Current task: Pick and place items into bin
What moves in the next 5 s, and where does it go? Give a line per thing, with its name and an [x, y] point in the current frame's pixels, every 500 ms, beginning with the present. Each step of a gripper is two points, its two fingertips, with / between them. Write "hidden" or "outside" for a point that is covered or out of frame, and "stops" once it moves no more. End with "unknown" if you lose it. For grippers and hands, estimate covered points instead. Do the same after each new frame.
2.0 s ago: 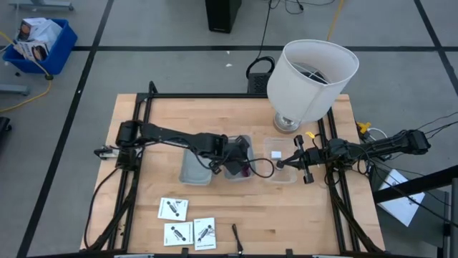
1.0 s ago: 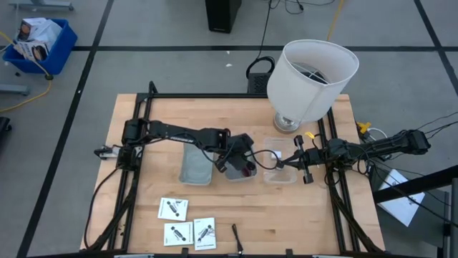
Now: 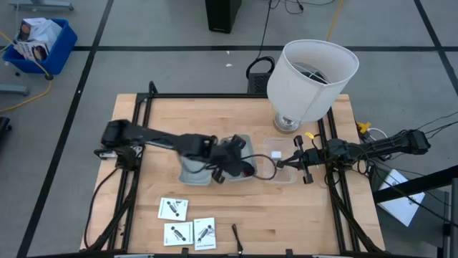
white printed packet: [172, 209] [172, 209] [172, 209] [172, 209] [172, 209] [172, 209] [173, 209] [176, 209] [191, 196] [206, 175] [204, 170]
robot's left gripper: [243, 161]/[241, 164] [212, 192]/[212, 193] [185, 196]/[185, 196] [181, 198]/[181, 198] [182, 194]/[182, 201] [178, 193]/[178, 203] [179, 197]/[179, 203] [181, 201]/[181, 202] [196, 192]/[196, 193] [200, 157]/[200, 157] [190, 152]/[190, 152]

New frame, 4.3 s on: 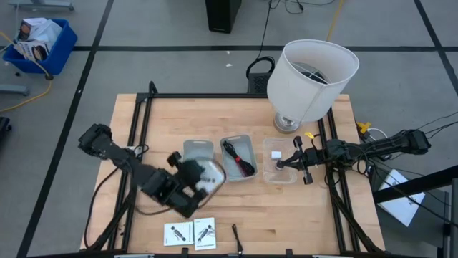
white printed packet: [208, 177] [205, 172] [202, 167] stops
robot's left gripper: [204, 166]/[204, 166] [195, 151]/[195, 151] [193, 152]/[193, 153] [190, 157]/[190, 157] [193, 156]/[193, 156] [191, 156]/[195, 158] [199, 153]/[203, 157] [221, 202]/[220, 204] [230, 209]/[225, 214] [226, 227]/[214, 233] [225, 232]/[213, 234]

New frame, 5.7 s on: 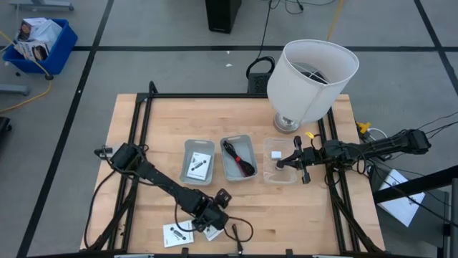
white printed packet: [208, 224] [205, 227] [216, 224] [216, 196] [204, 165] [199, 154] [198, 157] [197, 158] [199, 159] [202, 162] [203, 166]
robot's left gripper: [223, 207]/[214, 216] [212, 218]/[212, 219] [223, 213]/[223, 213] [219, 168]/[219, 168] [198, 149]/[198, 149] [195, 154]/[195, 154] [190, 158]/[190, 158] [190, 159]/[191, 159] [190, 158]/[191, 158] [188, 158]/[195, 160] [190, 162]/[198, 164]

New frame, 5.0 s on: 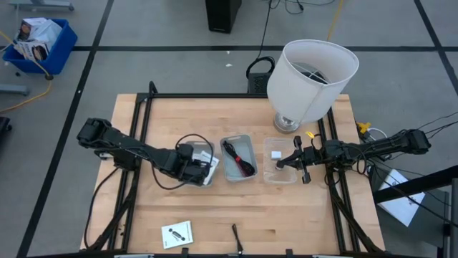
white printed packet: [203, 166] [196, 164] [196, 164] [196, 165] [197, 167] [194, 165] [194, 165] [195, 165] [196, 167] [198, 168] [200, 171]
robot's left gripper: [190, 162]/[198, 164] [180, 160]/[188, 161] [182, 159]/[188, 161] [184, 161]/[189, 163] [178, 161]/[190, 166] [177, 155]/[188, 160] [178, 152]/[188, 158] [180, 151]/[190, 158] [188, 148]/[197, 157] [189, 154]/[199, 162] [190, 157]/[199, 166]
robot's right gripper: [280, 162]/[280, 162] [280, 162]/[280, 162] [280, 162]/[280, 162] [280, 162]/[280, 162] [280, 162]/[280, 162] [280, 163]/[280, 163] [261, 171]/[261, 171] [231, 170]/[231, 170] [212, 168]/[212, 168] [207, 162]/[207, 162] [205, 164]/[205, 164]

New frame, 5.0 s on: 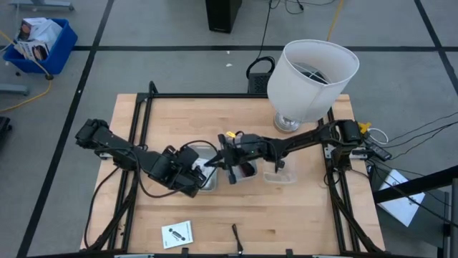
white printed packet: [177, 234] [177, 234] [177, 234] [177, 234] [177, 234] [180, 234] [186, 232] [195, 209] [204, 173] [199, 164] [200, 168]
robot's left gripper: [190, 157]/[199, 166] [191, 160]/[198, 171] [182, 192]/[186, 205] [170, 222]/[173, 236] [170, 217]/[171, 230] [177, 219]/[179, 232] [178, 227]/[178, 228] [189, 203]/[189, 203] [193, 169]/[193, 169] [190, 168]/[190, 168] [192, 170]/[194, 171]
robot's right gripper: [205, 164]/[205, 164] [210, 166]/[210, 166] [254, 189]/[254, 189] [283, 174]/[283, 174] [288, 172]/[288, 172] stops

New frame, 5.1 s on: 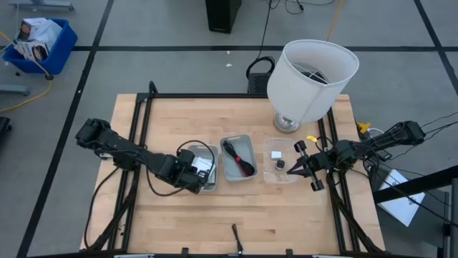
robot's left gripper: [192, 170]/[194, 171] [205, 171]/[207, 175] [218, 185]/[218, 186] [197, 169]/[197, 170] [189, 150]/[189, 150] [181, 147]/[181, 147] [184, 152]/[184, 152] [185, 144]/[185, 144] stops
robot's right gripper: [288, 172]/[288, 172] [288, 172]/[288, 172] [287, 168]/[287, 168] [285, 158]/[285, 158] [288, 151]/[288, 151] [293, 153]/[293, 153] [290, 150]/[290, 150] [288, 148]/[288, 148] [289, 145]/[289, 145] stops

